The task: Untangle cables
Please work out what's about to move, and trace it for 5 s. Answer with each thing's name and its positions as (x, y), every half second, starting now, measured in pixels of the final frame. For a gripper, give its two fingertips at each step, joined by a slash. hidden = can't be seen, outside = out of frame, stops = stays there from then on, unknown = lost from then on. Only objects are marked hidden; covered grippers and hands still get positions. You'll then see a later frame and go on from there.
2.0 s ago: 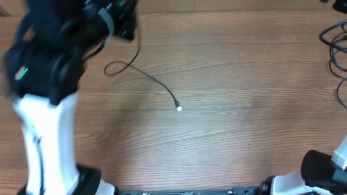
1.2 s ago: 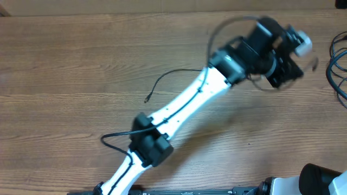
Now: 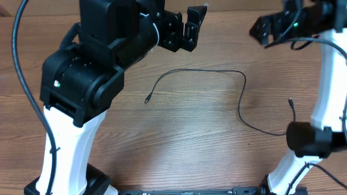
thin black USB cable: (236, 87) (236, 87) (236, 87) (234, 87) (247, 57) (304, 41) (337, 110) hidden hidden hidden (345, 133)
robot's left gripper: outside/(203, 10) (157, 2)/(199, 15) (154, 7)/(195, 20) (153, 13)/(193, 26) (153, 13)/(193, 27) (149, 14)/(189, 28) (148, 14)/(189, 27) (145, 17)/(186, 30) (143, 26)/(182, 39) (143, 25)/(183, 38) (142, 28)/(181, 42)
robot's right gripper: (250, 38)/(276, 30) (229, 71)/(246, 65) (228, 78)/(239, 75) (232, 81)/(232, 81) (262, 17)/(262, 17) outside outside outside outside outside outside

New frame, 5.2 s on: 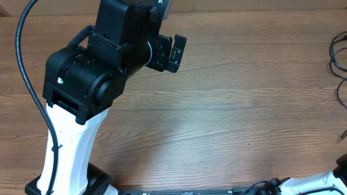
thin black USB cable: (345, 133) (335, 106) (334, 103) (333, 101) (335, 102) hidden hidden hidden (335, 102) stops
robot's left gripper: (142, 28)/(181, 42) (141, 31)/(180, 45) (141, 31)/(180, 45) (141, 32)/(179, 45) outside/(176, 7) outside outside outside/(44, 21) outside/(37, 65) outside/(35, 62) outside/(35, 62)
robot's right gripper: outside outside outside (339, 90)/(346, 109) outside outside outside (274, 37)/(319, 24) (289, 72)/(327, 65) (254, 84)/(280, 80) (246, 84)/(269, 79)

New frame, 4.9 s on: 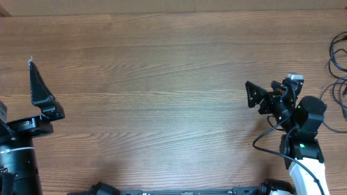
robot's left gripper: outside/(35, 62) outside/(36, 63) outside/(40, 66) outside/(40, 66) outside/(39, 66) outside/(39, 65) outside/(39, 65) outside/(40, 66) outside/(47, 53) outside outside/(4, 134)
robot's right gripper: (247, 83)/(270, 81) (252, 101)/(285, 85) (258, 132)/(299, 111) (268, 136)/(316, 121) (267, 133)/(311, 120) (253, 144)/(288, 134) (255, 146)/(289, 139) stops

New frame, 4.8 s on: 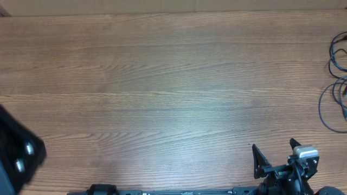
robot's left gripper: outside outside/(54, 153) (42, 140)/(97, 137) (73, 107)/(110, 107) (87, 113)/(117, 115) stops
robot's right gripper: (255, 146)/(289, 139) (255, 146)/(289, 139) (255, 146)/(289, 139) (255, 146)/(289, 139) (255, 146)/(289, 139) (255, 146)/(289, 139) (256, 145)/(290, 139) (249, 123)/(285, 105) (242, 120)/(278, 102) (241, 118)/(274, 102) (251, 108)/(283, 102)

